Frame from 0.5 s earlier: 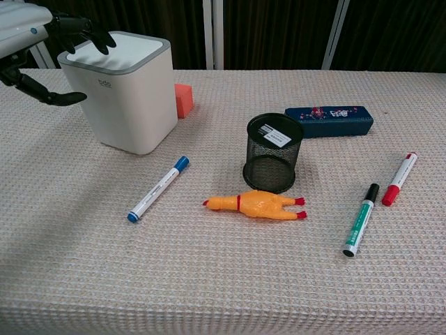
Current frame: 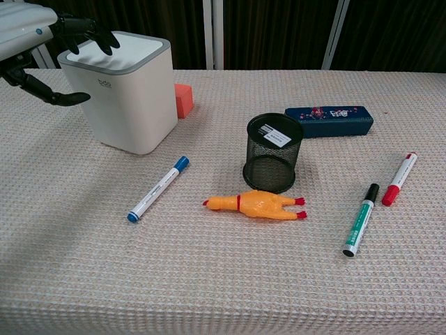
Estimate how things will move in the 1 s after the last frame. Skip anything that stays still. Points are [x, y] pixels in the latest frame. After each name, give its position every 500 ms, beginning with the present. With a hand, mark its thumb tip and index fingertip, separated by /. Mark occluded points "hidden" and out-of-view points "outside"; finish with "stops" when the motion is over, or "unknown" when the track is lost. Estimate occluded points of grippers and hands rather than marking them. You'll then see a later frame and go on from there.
white trash can lid: [116, 52] [117, 53] [114, 33]
five-fingered robot hand: [89, 97]/[111, 54] [93, 103]/[114, 62] [74, 75]/[87, 13]

